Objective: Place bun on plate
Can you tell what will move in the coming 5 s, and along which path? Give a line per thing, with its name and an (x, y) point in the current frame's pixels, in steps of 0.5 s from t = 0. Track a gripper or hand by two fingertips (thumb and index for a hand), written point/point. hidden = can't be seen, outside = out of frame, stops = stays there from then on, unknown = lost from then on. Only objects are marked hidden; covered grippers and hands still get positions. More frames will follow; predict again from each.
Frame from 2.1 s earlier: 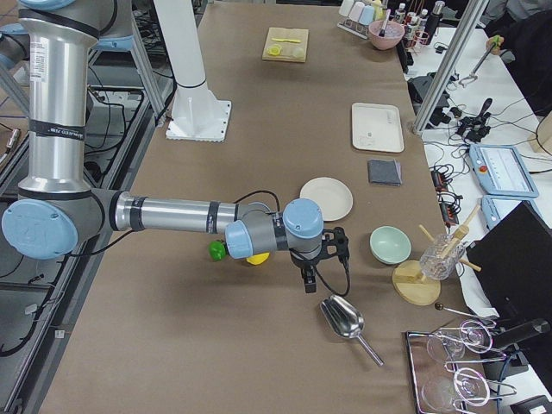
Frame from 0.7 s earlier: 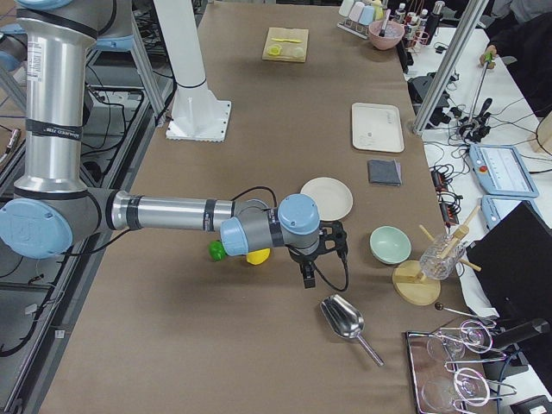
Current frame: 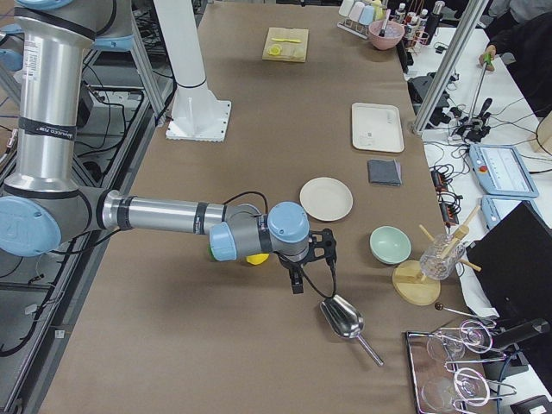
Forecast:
round cream plate: (326, 199) (326, 199) (326, 199) (326, 199) (326, 199) (326, 199) (326, 198) (326, 196) (322, 166) (308, 139) (297, 120)
robot's left gripper: (306, 0)/(302, 6) (303, 1)/(299, 7) (303, 2)/(299, 8) (304, 6)/(299, 11) (305, 7)/(301, 12) (306, 10)/(302, 15) (306, 10)/(302, 16) (306, 10)/(302, 16) (308, 19)/(306, 25) (309, 30)/(308, 37) (304, 43)/(305, 50)
robot's right gripper: (295, 255)/(299, 285) (289, 253)/(293, 283) (288, 250)/(292, 280) (306, 220)/(309, 246) (322, 204)/(326, 225) (324, 208)/(326, 226) (324, 215)/(325, 225) (325, 212)/(325, 213) (322, 168)/(322, 169) (301, 137)/(300, 138) (290, 131)/(289, 132)

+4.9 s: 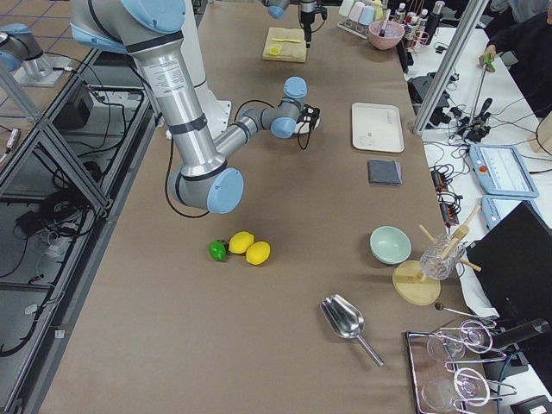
small pale bun: (298, 53) (298, 53) (298, 53) (298, 58) (298, 64) (296, 80) (292, 105) (289, 122) stops
robot's left gripper: (305, 40)/(306, 47) (300, 48)/(301, 56) (298, 52)/(299, 59) (298, 55)/(298, 57) (300, 60)/(301, 61) (296, 87)/(297, 88) (292, 111)/(294, 114) (289, 122)/(291, 125) (290, 110)/(291, 120) (304, 73)/(305, 81) (321, 31)/(318, 40)
robot's right gripper: (292, 132)/(291, 132) (287, 131)/(287, 132) (287, 131)/(286, 132) (288, 122)/(283, 134) (298, 115)/(290, 132) (320, 132)/(315, 151) (325, 167)/(323, 189) (323, 178)/(322, 200) (323, 177)/(322, 200) (324, 177)/(322, 200) (331, 182)/(330, 205)

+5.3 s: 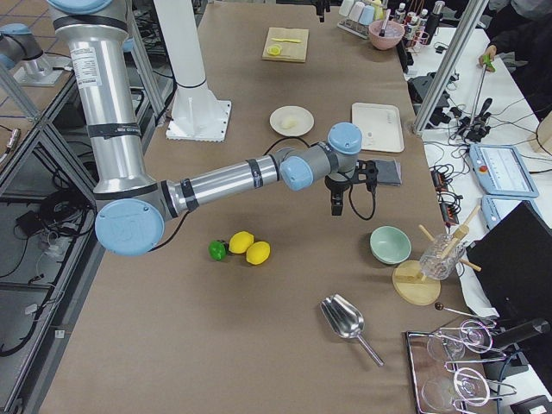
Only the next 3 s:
human hand on the right: outside outside outside outside (523, 80)/(517, 76) (521, 83)/(514, 82) (519, 85)/(511, 85)
robot's left gripper: (326, 8)/(320, 17) outside/(307, 2) outside/(304, 0) stops
robot's right gripper: (335, 191)/(336, 216) (333, 215)/(339, 242) (320, 236)/(327, 264) (311, 239)/(318, 267) (296, 239)/(302, 268) stops

